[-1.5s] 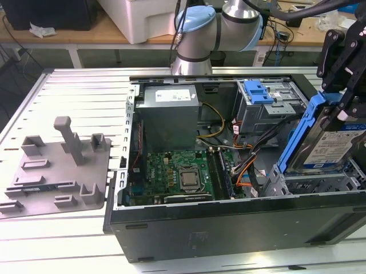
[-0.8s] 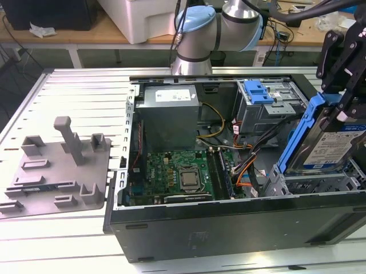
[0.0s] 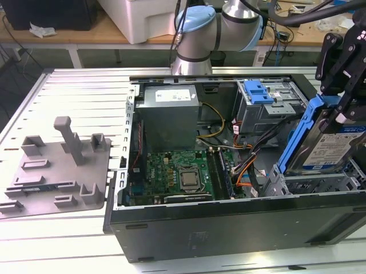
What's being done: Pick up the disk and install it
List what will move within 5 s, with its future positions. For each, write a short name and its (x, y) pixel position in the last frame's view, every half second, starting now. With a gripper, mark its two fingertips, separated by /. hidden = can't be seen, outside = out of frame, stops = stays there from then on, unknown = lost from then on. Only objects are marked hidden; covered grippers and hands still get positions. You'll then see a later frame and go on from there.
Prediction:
hard drive in blue caddy: (329, 137) (329, 138) (328, 139) (327, 140) (327, 141) (326, 143) (325, 144) (324, 145) (323, 146) stops
gripper: (318, 117)/(327, 130) (317, 118)/(326, 131) (316, 119)/(326, 132) (316, 120)/(325, 133) (315, 121)/(324, 135) (314, 123)/(323, 136) (313, 124)/(322, 137) (313, 125)/(322, 138) (312, 126)/(321, 139) (311, 128)/(320, 141) (310, 129)/(319, 142)

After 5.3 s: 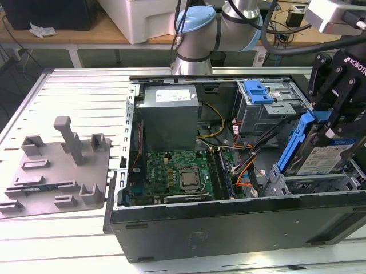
hard drive in blue caddy: (321, 149) (321, 150) (320, 151) (319, 153) (314, 160) (306, 173) (298, 186) stops

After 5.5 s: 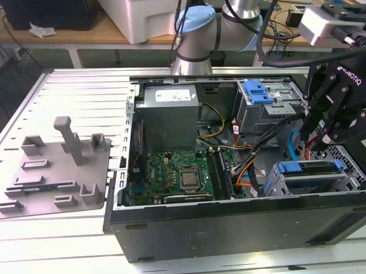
gripper: (306, 132)/(316, 148) (309, 130)/(320, 146) (312, 130)/(324, 145) (314, 126)/(326, 140) (315, 123)/(326, 134) (321, 118)/(330, 126) (330, 117)/(339, 125) (330, 116)/(339, 123) (328, 113)/(337, 120) stops

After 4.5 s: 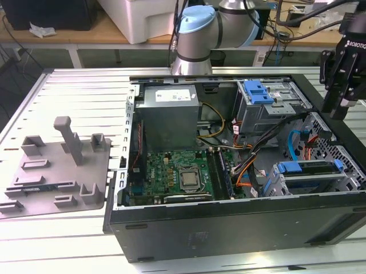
gripper: (327, 112)/(336, 118) (328, 113)/(338, 118) (327, 115)/(337, 120) (324, 118)/(333, 123) (320, 120)/(328, 125) (319, 120)/(327, 125) (320, 120)/(327, 125) (320, 121)/(327, 126) (324, 122)/(330, 127) stops

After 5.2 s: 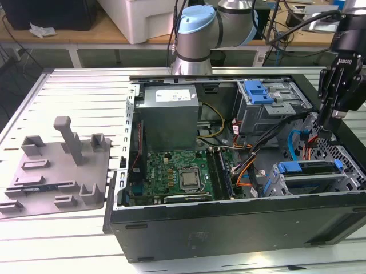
gripper: (324, 125)/(330, 129) (322, 128)/(329, 132) (322, 128)/(328, 133) (322, 129)/(328, 133) (323, 130)/(329, 135) (323, 131)/(329, 135) (323, 132)/(328, 136) (323, 133)/(327, 136) (323, 133)/(326, 136) (323, 134)/(325, 135) (319, 132)/(321, 133)

